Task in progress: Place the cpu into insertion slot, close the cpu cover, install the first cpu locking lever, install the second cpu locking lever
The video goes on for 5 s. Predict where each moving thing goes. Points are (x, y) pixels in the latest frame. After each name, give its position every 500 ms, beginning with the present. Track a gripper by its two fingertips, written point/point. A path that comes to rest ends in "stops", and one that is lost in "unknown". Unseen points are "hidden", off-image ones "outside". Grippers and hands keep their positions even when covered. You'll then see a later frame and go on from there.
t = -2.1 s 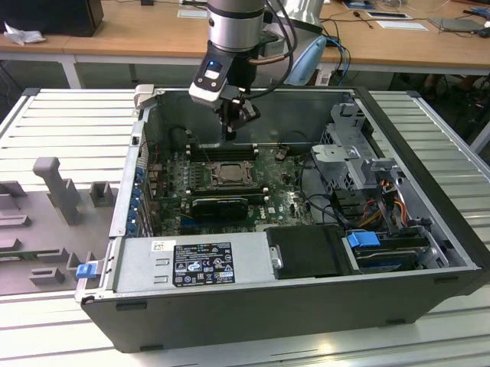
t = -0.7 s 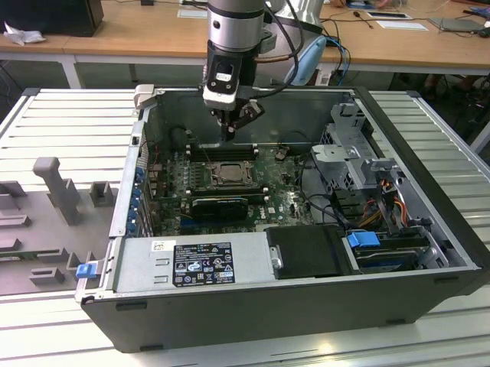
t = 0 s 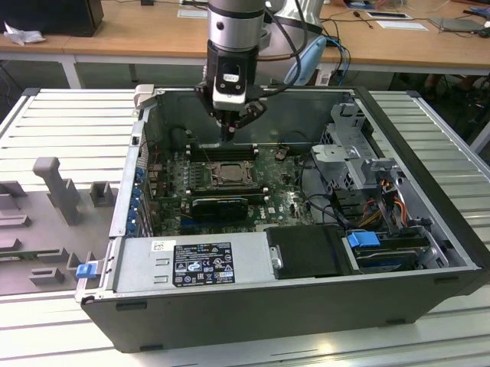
gripper: (227, 141)/(227, 141) (227, 141)/(226, 141) (226, 142)/(226, 142) (226, 142)/(226, 142) (229, 143)/(229, 143) (229, 144)/(228, 144) (220, 145)/(220, 145) (216, 146)/(216, 146) (210, 147)/(210, 147) (200, 150)/(200, 150) (191, 152)/(191, 152)

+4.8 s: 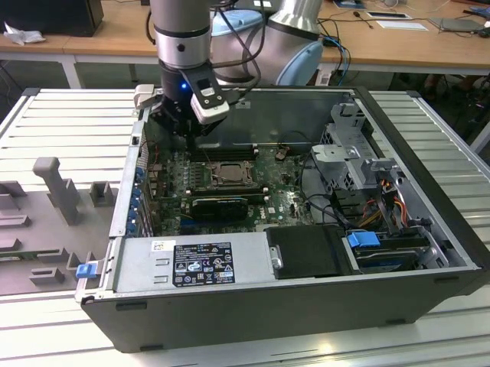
first metal cpu locking lever: (205, 152) (205, 152) (206, 152) (207, 151) (213, 152) (219, 153) (224, 154) stops
gripper: (192, 152)/(192, 152) (191, 149)/(191, 149) (193, 145)/(193, 145) (198, 145)/(198, 145) (201, 145)/(201, 145) (205, 145)/(204, 145) (216, 146)/(215, 146) (220, 146)/(220, 146) (221, 147)/(221, 147) (223, 148)/(222, 148) (224, 150)/(224, 150)

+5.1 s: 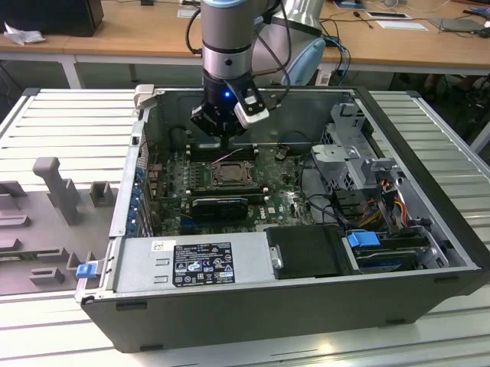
gripper: (224, 150)/(224, 150) (225, 151)/(225, 151) (228, 152)/(228, 152) (230, 152)/(230, 152) (234, 154)/(234, 154) (236, 156)/(236, 156) (237, 158)/(236, 158) (237, 159)/(237, 159) (238, 160)/(237, 160) stops

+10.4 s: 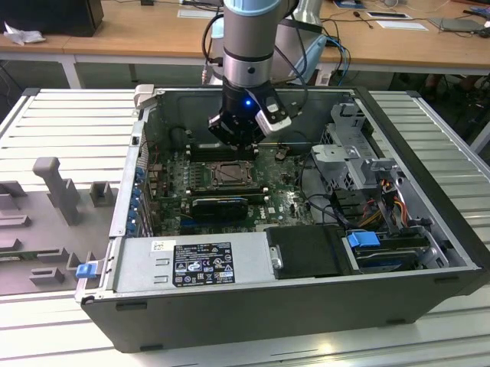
gripper: (240, 159)/(240, 159) (240, 155)/(240, 155) (241, 152)/(240, 152) (242, 159)/(242, 159) (243, 164)/(242, 164) (242, 170)/(241, 170) (241, 172)/(240, 172) (239, 175)/(238, 175) (234, 178)/(234, 178) (228, 179)/(227, 179) (222, 181)/(221, 181)

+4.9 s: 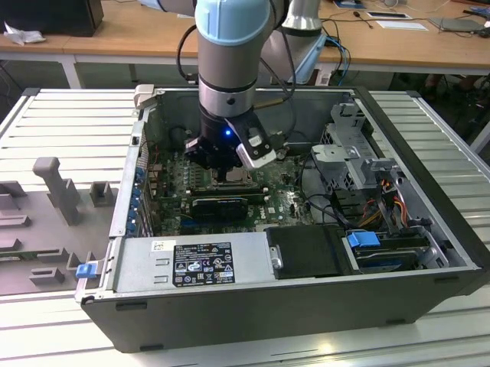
gripper: (222, 180)/(222, 180) (221, 184)/(221, 184) (221, 185)/(221, 185) (219, 185)/(219, 185) (217, 184)/(217, 184) (214, 186)/(213, 186) stops

